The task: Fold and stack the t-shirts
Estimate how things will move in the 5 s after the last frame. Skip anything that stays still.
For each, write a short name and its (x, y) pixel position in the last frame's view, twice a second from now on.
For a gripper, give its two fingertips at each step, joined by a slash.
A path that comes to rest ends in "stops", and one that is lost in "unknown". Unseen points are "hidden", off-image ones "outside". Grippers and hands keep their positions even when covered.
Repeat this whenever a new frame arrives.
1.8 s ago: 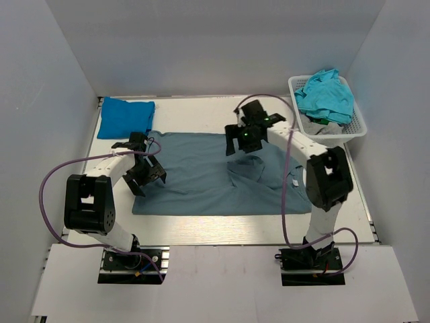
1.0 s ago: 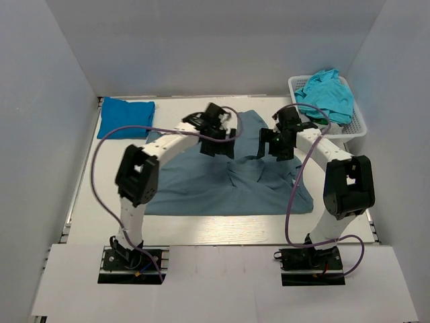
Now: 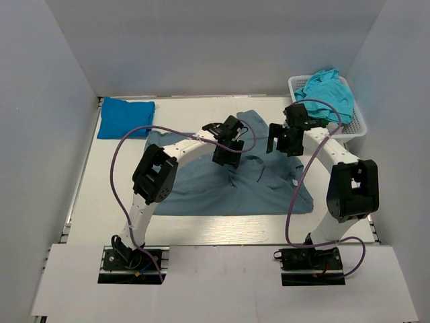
robot's left gripper: (224, 164)/(237, 167) (232, 166)/(232, 166) (226, 170)/(226, 170) (225, 171)/(225, 171) (225, 171)/(225, 171) (225, 171)/(225, 171) (224, 170)/(224, 170) (229, 159)/(229, 159) (232, 161)/(232, 161) (230, 158)/(230, 158) (208, 149)/(229, 149)
robot's right gripper: (268, 151)/(288, 154) (267, 154)/(286, 157) (257, 160)/(269, 161) (257, 165)/(268, 165) (259, 168)/(271, 168) (249, 167)/(259, 166) (255, 160)/(255, 160) (270, 157)/(270, 157) (279, 159)/(279, 159) (275, 154)/(275, 154) (260, 135)/(281, 137)

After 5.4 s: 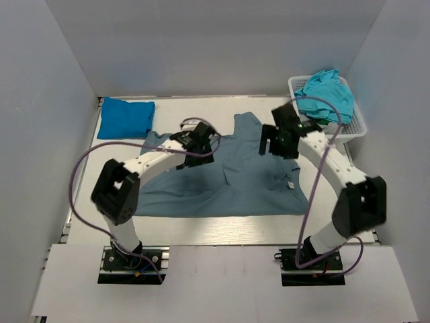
grey-blue t-shirt: (220, 174) (220, 175) (222, 178) (228, 185) (228, 185) (228, 185) (228, 185) (228, 185) (228, 184) (228, 188) (227, 196)
robot's left gripper: (183, 165)/(205, 160) (148, 209)/(167, 197) (154, 213)/(172, 199) (159, 197)/(177, 182) (148, 149)/(167, 136) (146, 143)/(164, 133) (156, 144)/(160, 142) (159, 143)/(159, 143) (159, 147)/(159, 147) (155, 153)/(155, 153) (151, 161)/(151, 161)
robot's right gripper: (262, 154)/(283, 157) (264, 197)/(284, 201) (271, 201)/(290, 209) (276, 186)/(296, 194) (262, 120)/(282, 124) (253, 108)/(272, 110) (250, 113)/(267, 114) (257, 120)/(262, 120) (265, 114)/(265, 114) (283, 141)/(283, 141) (279, 172)/(279, 172)

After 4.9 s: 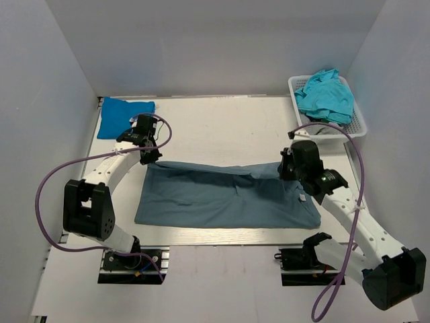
grey-blue t-shirt: (227, 195) (227, 197) (227, 198) (227, 198) (227, 198) (227, 198) (225, 196) (220, 194) (215, 191) (210, 186) (210, 186)
robot's left gripper: (152, 160)/(152, 160) (142, 177)/(152, 173) (128, 183)/(149, 171) (152, 192)/(173, 183) (151, 196)/(171, 186) (151, 198)/(170, 188) (150, 199)/(168, 188) (147, 198)/(166, 187) (149, 207)/(169, 196) (176, 222)/(199, 213) (170, 191)/(193, 183)
robot's right gripper: (280, 168)/(280, 168) (274, 189)/(280, 189) (260, 198)/(279, 198) (263, 189)/(284, 189) (260, 199)/(281, 197) (269, 201)/(291, 202) (288, 213)/(310, 221) (270, 206)/(292, 211) (256, 185)/(277, 188) (229, 131)/(245, 126) (216, 154)/(234, 153)

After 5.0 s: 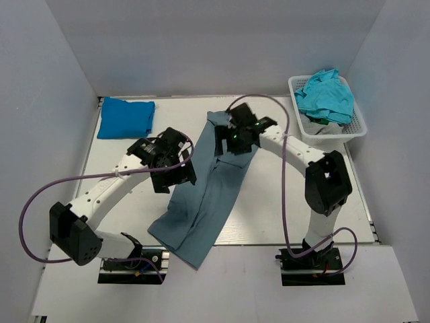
grey-blue t-shirt: (210, 186) (210, 186) (221, 178) (232, 169) (242, 161) (243, 165) (244, 170) (245, 171) (245, 160) (245, 150) (245, 147)
robot's left gripper: (170, 191)/(193, 183) (158, 197)/(181, 185) (164, 197)/(187, 187) (184, 195)/(206, 192) (188, 215)/(209, 216) (200, 214)/(212, 215) (214, 228)/(215, 228) (227, 241)/(228, 241) (237, 207)/(238, 207) (226, 171)/(227, 171) (227, 153)/(227, 153)
robot's right gripper: (215, 154)/(234, 153) (212, 175)/(231, 175) (227, 161)/(246, 163) (235, 144)/(253, 141) (247, 206)/(267, 210) (252, 227)/(265, 231) (260, 228)/(260, 228) (273, 234)/(273, 234) (267, 206)/(267, 206) (265, 167)/(265, 167) (263, 155)/(263, 155)

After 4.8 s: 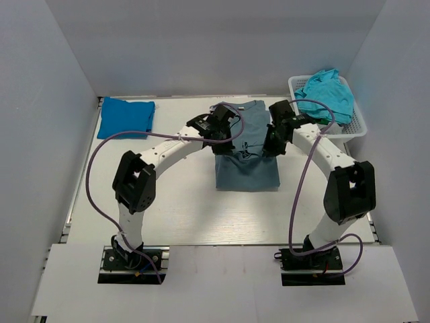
grey-blue t-shirt: (245, 147) (245, 147) (245, 147) (245, 147) (245, 147) (245, 152) (246, 163) (246, 168) (246, 167) (244, 162) (242, 156)
robot's left gripper: (230, 153)/(231, 152) (224, 153)/(226, 152) (209, 132)/(230, 128) (205, 179)/(226, 177) (210, 188)/(226, 187) (222, 190)/(222, 190) (222, 194)/(222, 194) (219, 173)/(219, 173) (216, 157)/(216, 157) (213, 150)/(213, 150) (215, 137)/(215, 137)
robot's right gripper: (264, 155)/(264, 155) (260, 151)/(262, 152) (252, 131)/(270, 138) (265, 175)/(284, 183) (270, 183)/(281, 189) (274, 187)/(274, 187) (285, 189)/(285, 189) (283, 168)/(283, 168) (279, 155)/(279, 155) (273, 143)/(273, 143) (271, 134)/(271, 134)

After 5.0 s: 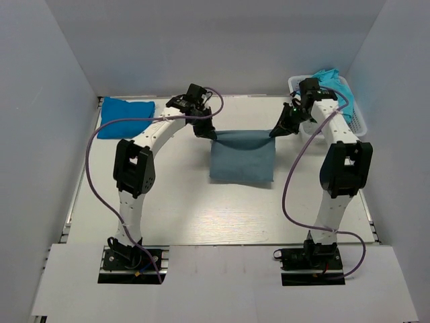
robot's left gripper: (215, 137)/(215, 137) (216, 134)/(218, 133) (208, 123)/(226, 119) (225, 125)/(242, 123) (223, 135)/(240, 132) (211, 139)/(230, 136) (210, 145)/(229, 141) (219, 180)/(237, 177) (212, 175)/(232, 174) (209, 145)/(230, 145) (206, 158)/(227, 159)
robot's right gripper: (272, 135)/(272, 135) (271, 136)/(271, 136) (268, 122)/(283, 132) (253, 120)/(267, 129) (253, 133)/(267, 142) (245, 138)/(260, 143) (249, 146)/(264, 151) (248, 170)/(260, 178) (255, 163)/(267, 170) (261, 155)/(274, 159) (263, 159)/(277, 163)

